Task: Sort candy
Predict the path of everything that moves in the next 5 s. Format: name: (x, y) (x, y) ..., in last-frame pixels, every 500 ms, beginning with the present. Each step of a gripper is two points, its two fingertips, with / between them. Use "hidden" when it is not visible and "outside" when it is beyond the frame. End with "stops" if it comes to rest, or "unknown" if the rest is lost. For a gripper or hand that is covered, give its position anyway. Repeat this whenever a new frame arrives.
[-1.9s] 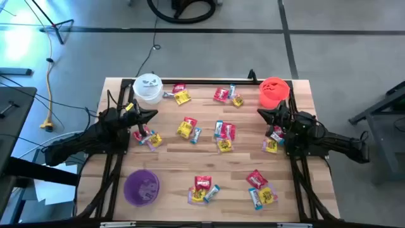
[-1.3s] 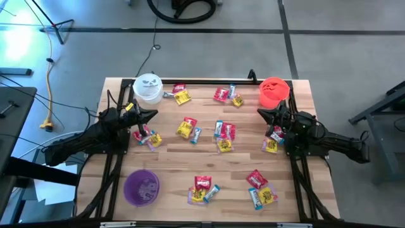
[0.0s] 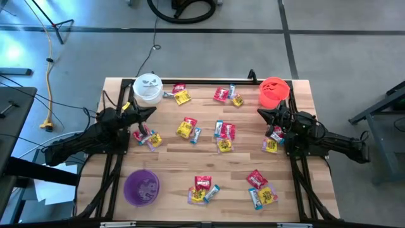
blue and white candy bar: (196, 135) (196, 135) (196, 135) (196, 135) (196, 135) (196, 135) (193, 134) (183, 110) (153, 93) (147, 94) (148, 95)
robot's left gripper: (156, 108)/(156, 108) (154, 102)/(154, 102) (174, 117)/(174, 117) (185, 118)/(186, 119) (195, 129)/(198, 132) (193, 132)/(198, 135) (195, 134)/(196, 134) (187, 107)/(187, 108) (146, 83)/(146, 83) (147, 90)/(147, 90) (150, 90)/(150, 90)

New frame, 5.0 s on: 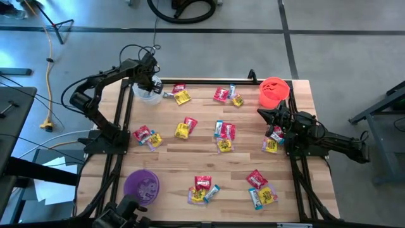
yellow candy packet: (237, 101) (237, 101) (237, 101) (237, 101) (237, 101) (237, 101) (237, 101) (239, 94) (252, 95) (266, 96) (275, 96)
robot's left gripper: (150, 90)/(150, 90) (153, 86)/(157, 88) (175, 87)/(177, 89) (187, 107)/(187, 107) stops
robot's right gripper: (257, 110)/(257, 110) (257, 110)/(257, 110) (259, 108)/(259, 108) (264, 98)/(264, 98) (249, 98)/(251, 98) (236, 97)/(242, 94) (237, 101)/(242, 98) (239, 90)/(240, 90) (274, 85)/(274, 85) (273, 90)/(273, 90) (267, 83)/(274, 81)

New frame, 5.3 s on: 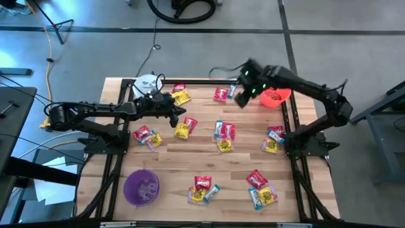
red candy packet: (228, 131) (228, 131) (225, 129) (220, 126) (209, 122) (209, 122) (207, 123) (177, 150) (147, 176) (143, 183) (144, 185)
robot's left gripper: (186, 111)/(186, 111) (185, 116)/(185, 116) (186, 121)/(186, 121) (188, 121)/(189, 121) (198, 122)/(200, 124) (208, 123)/(210, 125) (206, 124)/(206, 124) (178, 137)/(178, 137) (144, 178)/(144, 178) (141, 186)/(141, 186) (140, 184)/(141, 187)
robot's right gripper: (235, 103)/(239, 99) (226, 127)/(229, 122) (228, 130)/(230, 127) (221, 122)/(221, 121) (212, 120)/(212, 120) (211, 121)/(212, 121) (210, 121)/(212, 118) (215, 109)/(218, 104) (217, 104)/(220, 99) (218, 103)/(221, 98) (225, 121)/(227, 117)

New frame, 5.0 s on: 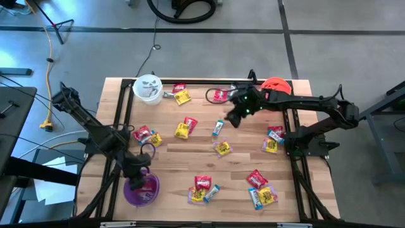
yellow candy packet: (222, 149) (222, 147) (223, 146) (231, 117) hidden hidden hidden hidden hidden hidden hidden
red candy packet: (189, 124) (189, 124) (189, 124) (189, 124) (189, 124) (189, 124) (189, 124) (189, 124) (189, 123) (187, 122) (172, 138)
robot's left gripper: (140, 184)/(141, 187) (142, 168)/(142, 171) (162, 150)/(161, 151) (174, 125)/(174, 125) (180, 123)/(180, 123) (180, 118)/(180, 118) (181, 120)/(183, 122) (184, 117)/(189, 121) (187, 119)/(189, 121) (190, 114)/(190, 114) (174, 132)/(174, 132)
robot's right gripper: (225, 121)/(227, 117) (226, 143)/(230, 138) (223, 145)/(225, 142) (233, 113)/(234, 113) (271, 80)/(271, 80) (270, 88)/(271, 88) (269, 90)/(276, 90) (262, 86)/(269, 86) (257, 85)/(264, 85) (254, 84)/(261, 83) (251, 82)/(258, 81)

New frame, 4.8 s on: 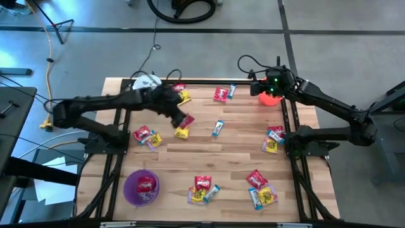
red candy packet: (185, 121) (152, 163) (142, 189) stops
robot's left gripper: (185, 117)/(185, 117) (156, 159)/(156, 159) (142, 183)/(142, 183) (140, 183)/(141, 186) (147, 164)/(147, 164) (171, 147)/(171, 147) (176, 140)/(176, 140) (176, 132)/(176, 132) (176, 128)/(176, 128) (177, 127)/(177, 127) (182, 118)/(182, 118)
robot's right gripper: (252, 83)/(259, 82) (250, 82)/(257, 81) (250, 82)/(257, 81) (243, 94)/(248, 90) (258, 129)/(258, 128) (271, 130)/(275, 127) (269, 132)/(273, 126) (268, 136)/(273, 129) (268, 137)/(271, 132) (273, 133)/(273, 133) (258, 121)/(258, 121)

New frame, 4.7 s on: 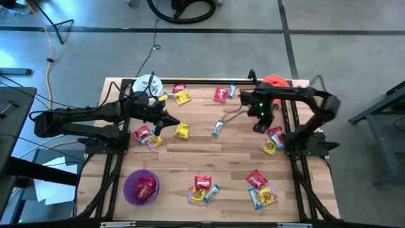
blue and white candy bar: (277, 141) (277, 142) (278, 143) (274, 138) (249, 114) (224, 90) (218, 80) (217, 79) (217, 79) (205, 80) (160, 76)
robot's left gripper: (180, 122)/(180, 122) (182, 117)/(182, 117) (182, 117)/(182, 117) (182, 116)/(182, 117) (185, 107)/(186, 108) (197, 97)/(199, 102) (205, 83)/(209, 90) (214, 80)/(217, 88) (215, 83)/(215, 84) (205, 82)/(205, 82) (151, 84)/(151, 84)
robot's right gripper: (267, 129)/(267, 129) (267, 124)/(269, 123) (271, 139)/(277, 135) (274, 138)/(276, 138) (241, 109)/(241, 109) (221, 81)/(221, 81) (220, 74)/(220, 74) (220, 73)/(221, 73) (220, 72)/(221, 72) (220, 69)/(225, 68) (221, 70)/(226, 69)

